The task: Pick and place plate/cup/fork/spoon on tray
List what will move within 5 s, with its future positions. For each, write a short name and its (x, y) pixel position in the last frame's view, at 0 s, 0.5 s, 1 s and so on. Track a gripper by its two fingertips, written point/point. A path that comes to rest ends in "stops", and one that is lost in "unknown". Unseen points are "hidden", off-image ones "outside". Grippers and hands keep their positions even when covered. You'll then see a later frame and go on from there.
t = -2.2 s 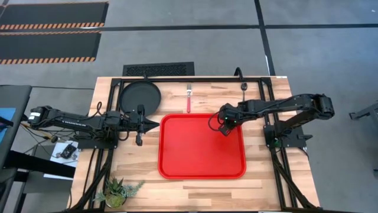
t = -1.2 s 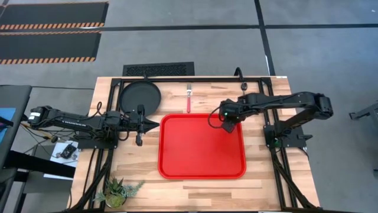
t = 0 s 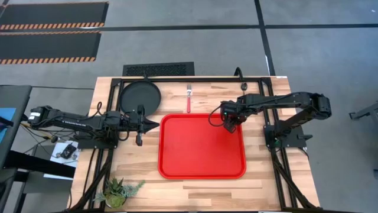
robot's right gripper: (236, 120)/(237, 119) (238, 120)/(238, 120) (234, 114)/(235, 113) (237, 96)/(237, 96) (243, 90)/(246, 89) (239, 91)/(243, 91) (240, 91)/(244, 91) (244, 82)/(248, 81) (243, 83)/(249, 82) (240, 86)/(245, 85) (240, 91)/(246, 90)

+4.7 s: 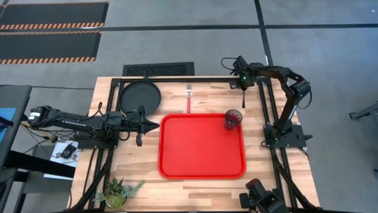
dark metal spoon: (244, 95) (243, 95) (238, 94) (232, 94) (227, 95) (224, 96) (223, 95) (223, 93) (215, 100) (197, 124) (188, 134)
robot's right gripper: (239, 87)/(245, 86) (239, 93)/(244, 92) (235, 92)/(238, 92) (230, 92)/(232, 92) (220, 92)/(221, 92) (219, 93)/(221, 92) (221, 95)/(223, 93) (221, 97)/(222, 96) (215, 83)/(215, 83) (196, 112)/(197, 112) (184, 130)/(184, 129)

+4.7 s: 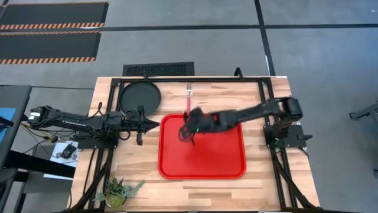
dark metal spoon: (190, 133) (188, 134) (186, 135) (184, 135) (184, 135) (184, 135) (184, 135) (184, 135) (184, 136) (181, 138) (179, 140)
robot's left gripper: (160, 124)/(160, 124) (159, 122)/(159, 122) (159, 122)/(159, 122) (159, 124)/(159, 124) (163, 128)/(163, 128) (175, 132)/(175, 132) (183, 131)/(186, 136) (188, 133)/(189, 133) (188, 136)/(188, 136) (184, 137)/(184, 137) (184, 140)/(184, 140)
robot's right gripper: (189, 123)/(189, 123) (184, 131)/(184, 131) (183, 133)/(185, 132) (188, 129)/(189, 127) (188, 133)/(188, 132) (203, 121)/(203, 121) (207, 118)/(207, 118) stops

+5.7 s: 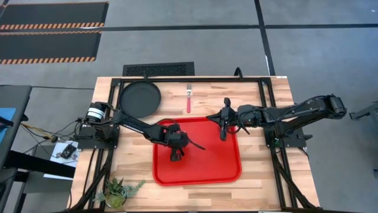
dark metal spoon: (176, 143) (175, 143) (175, 143) (173, 144) (171, 144) (169, 144) (169, 144) (168, 143) (168, 143) (167, 145) (165, 145)
robot's left gripper: (182, 145)/(182, 145) (184, 152)/(184, 152) (185, 151)/(185, 151) (180, 150)/(180, 150) (180, 148)/(180, 148) (175, 150)/(175, 150) (174, 144)/(174, 144) (175, 129)/(176, 131) (174, 124)/(174, 124) (172, 129)/(172, 129) (175, 137)/(175, 137)
robot's right gripper: (206, 117)/(207, 117) (211, 142)/(211, 141) (209, 154)/(209, 154) stops

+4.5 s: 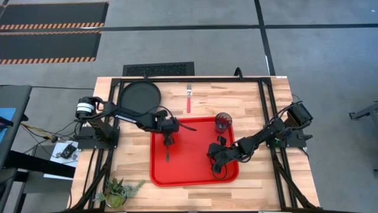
robot's left gripper: (172, 129)/(172, 129) (175, 137)/(175, 137) (169, 143)/(169, 143) (166, 145)/(166, 145) (165, 145)/(165, 145) (163, 140)/(163, 140) (156, 147)/(156, 147) (151, 148)/(151, 148) (150, 148)/(150, 148) (149, 148)/(149, 148) (155, 141)/(155, 141)

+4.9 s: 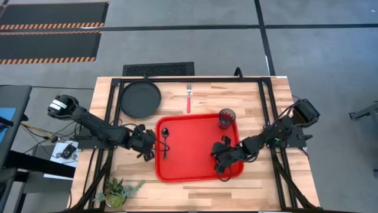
round black plate: (140, 99) (140, 99) (140, 99) (140, 99) (140, 99) (143, 97) (146, 95) (171, 117) (194, 134) (201, 141) (203, 141)
robot's left gripper: (154, 143)/(154, 143) (159, 134)/(159, 134) (153, 128)/(153, 128) (146, 116)/(146, 117) (147, 112)/(149, 117) (147, 112)/(148, 115) (147, 110)/(147, 110) (171, 135)/(171, 135) (190, 158)/(190, 158) (197, 160)/(197, 160) (198, 162)/(198, 162)
robot's right gripper: (210, 156)/(211, 154) (230, 161)/(230, 161) (226, 169)/(226, 169) (208, 167)/(208, 166) (208, 168)/(208, 168) (208, 167)/(208, 166) (209, 163)/(209, 163) (223, 159)/(223, 159) (230, 160)/(230, 160) stops

